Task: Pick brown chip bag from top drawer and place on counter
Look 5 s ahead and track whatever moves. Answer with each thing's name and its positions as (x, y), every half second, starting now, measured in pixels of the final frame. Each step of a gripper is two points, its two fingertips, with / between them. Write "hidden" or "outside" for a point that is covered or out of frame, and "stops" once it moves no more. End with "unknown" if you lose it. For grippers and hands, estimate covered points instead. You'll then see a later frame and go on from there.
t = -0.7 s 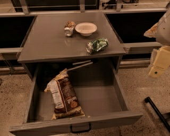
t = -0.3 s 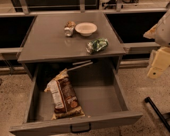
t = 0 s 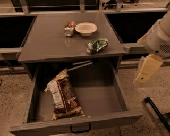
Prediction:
robot gripper: (137, 85)/(135, 77) (125, 94)/(124, 86) (108, 96)/(108, 88) (90, 94)/(91, 87) (71, 92)/(73, 85) (69, 92)/(71, 85) (62, 92)/(65, 86) (59, 93)/(62, 87) (56, 94)/(58, 87) (51, 95)/(53, 88) (50, 96)/(52, 91)

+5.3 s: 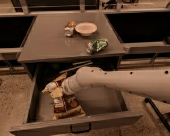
brown chip bag: (64, 97) (61, 93) (63, 83) (67, 69) (68, 56) (69, 43) (56, 30) (46, 27) (39, 29) (39, 29) (36, 33)
green soda can: (97, 45) (97, 45) (97, 45) (97, 45) (96, 44) (96, 44) (95, 43) (96, 45) (98, 46) (97, 46) (96, 44)
robot gripper: (51, 96)/(53, 92) (51, 89)/(53, 86) (55, 79)/(57, 76) (59, 66)/(60, 63) (59, 53)/(61, 50) (60, 40)/(61, 37) (47, 27)/(49, 24) (37, 24)/(39, 21) (31, 25)/(33, 23) (31, 25)/(33, 23) (27, 27)/(29, 23)

